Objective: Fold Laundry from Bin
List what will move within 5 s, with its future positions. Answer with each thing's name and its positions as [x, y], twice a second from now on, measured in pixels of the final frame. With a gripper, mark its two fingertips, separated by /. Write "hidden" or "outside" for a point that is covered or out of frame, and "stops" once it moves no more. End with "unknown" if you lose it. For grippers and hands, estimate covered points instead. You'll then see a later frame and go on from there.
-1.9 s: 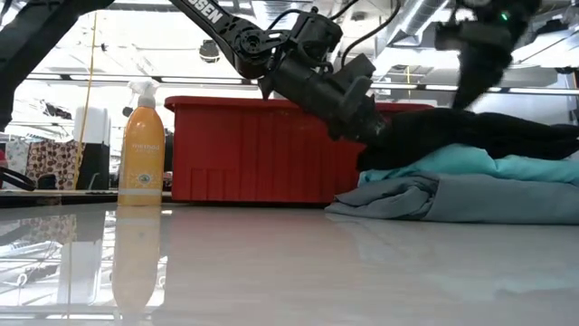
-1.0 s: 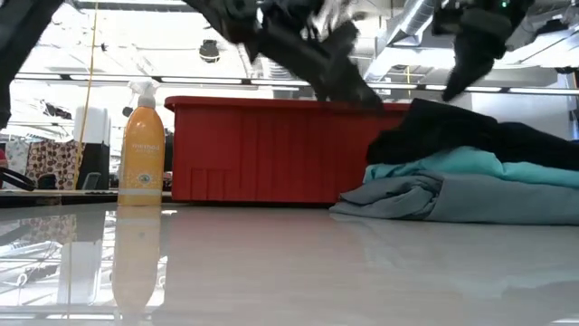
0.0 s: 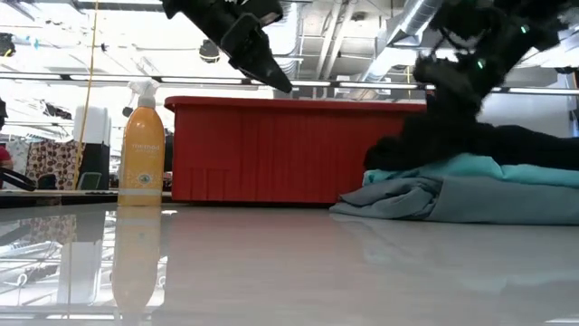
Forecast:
blue striped shirt: hidden hidden hidden hidden hidden hidden hidden [301, 72] [330, 39] [461, 47] [443, 94]
left gripper: [292, 87]/[288, 92] [303, 68]/[299, 73] [289, 35]/[286, 41] [278, 56]/[273, 62] [270, 55]/[264, 61] [263, 54]/[254, 60] [254, 52]/[242, 57] [246, 51]/[230, 55] [242, 51]/[210, 56] [229, 53]/[186, 61] [200, 57]/[147, 72]
right gripper: [423, 149]/[432, 151] [373, 52]/[377, 59] [347, 42]/[355, 50] [312, 131]/[339, 134] [315, 143]/[331, 145] [317, 127]/[327, 129] [320, 71]/[329, 74] [322, 16]/[331, 18] outside outside outside

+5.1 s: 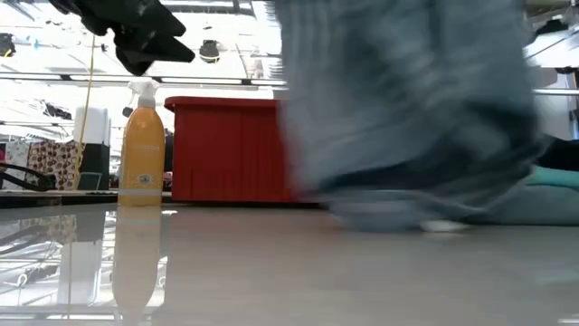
blue striped shirt: [412, 104] [258, 131] [249, 140] [249, 140] [249, 140] [247, 147] [244, 154] [244, 172] [244, 181] [244, 183] [253, 173]
left gripper: [194, 58]/[138, 75] [176, 68]/[122, 83] [167, 100]/[118, 109] [172, 122]/[127, 140] [167, 122]/[136, 140] [161, 140]/[136, 152] [154, 158]/[136, 163] [154, 168]/[139, 173] [154, 172]/[140, 177] [154, 172]/[140, 177] outside
right gripper: outside outside [222, 32]/[229, 36] [217, 36]/[226, 41] [213, 32]/[224, 38] [240, 36]/[259, 42] [267, 41]/[294, 45] [85, 146]/[102, 152] [9, 195]/[25, 205] [5, 198]/[21, 210] outside

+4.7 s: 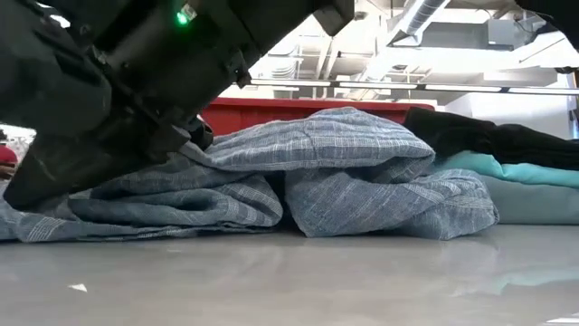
blue striped shirt: [244, 183] [259, 166] [274, 149] [289, 131] [262, 134] [226, 136] [173, 145] [154, 160] [163, 162] [222, 123] [206, 117]
right gripper: [4, 197]/[18, 209] outside outside outside outside outside outside [352, 156]/[377, 163] [365, 168]/[386, 171] outside outside

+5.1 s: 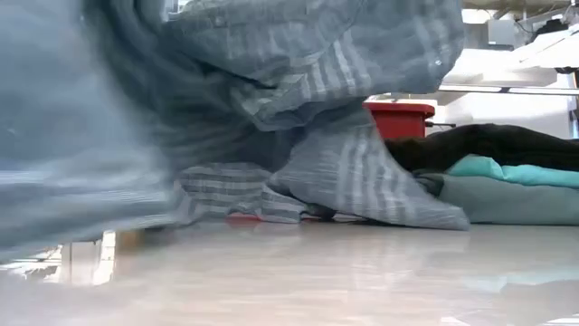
blue striped shirt: [199, 118] [258, 155] [294, 183] [294, 192] [293, 192] [290, 190] [295, 172] [302, 149] [297, 151] [294, 169] [294, 180]
right gripper: outside outside outside outside [381, 75]/[396, 79] [365, 147]/[386, 147] outside outside [511, 41]/[520, 43] [506, 73]/[526, 76] [508, 102]/[533, 105]

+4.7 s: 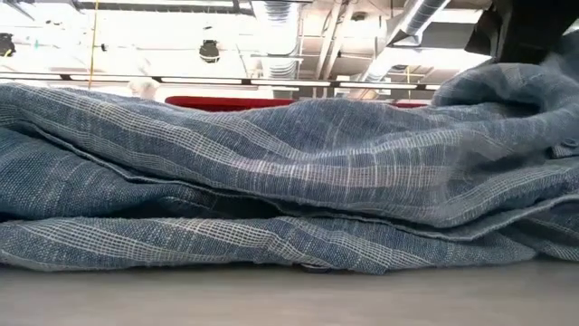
blue striped shirt: [294, 179] [294, 181] [294, 182] [294, 183] [295, 168] [290, 110] [268, 112] [304, 188] [290, 219] [294, 226] [294, 226]
left gripper: outside outside outside [23, 190]/[14, 195] [56, 141]/[47, 146] [154, 54]/[147, 59] outside [59, 149]/[52, 154] outside [96, 83]/[31, 142] [103, 110]/[61, 153]
right gripper: [502, 95]/[529, 98] [513, 107]/[535, 110] [523, 119]/[541, 122] [534, 131]/[547, 134] [520, 113]/[531, 116] outside outside outside outside outside outside

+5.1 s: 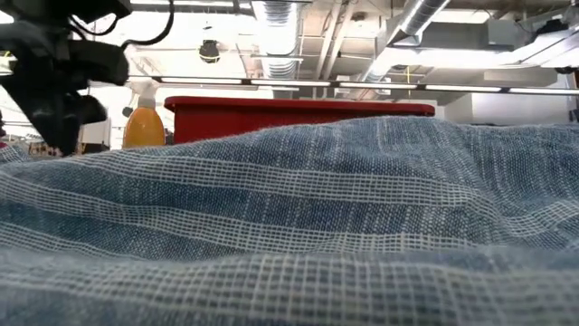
blue striped shirt: [294, 226] [294, 226] [294, 226] [292, 216] [290, 204] [289, 128] [292, 119] [304, 122] [312, 132] [293, 167] [290, 156]
left gripper: [105, 116]/[67, 156] [84, 144]/[53, 167] [63, 171]/[39, 179] [62, 133]/[45, 138] [67, 78]/[57, 83] outside [89, 5]/[81, 9] outside outside [21, 43]/[14, 47] [41, 41]/[32, 45]

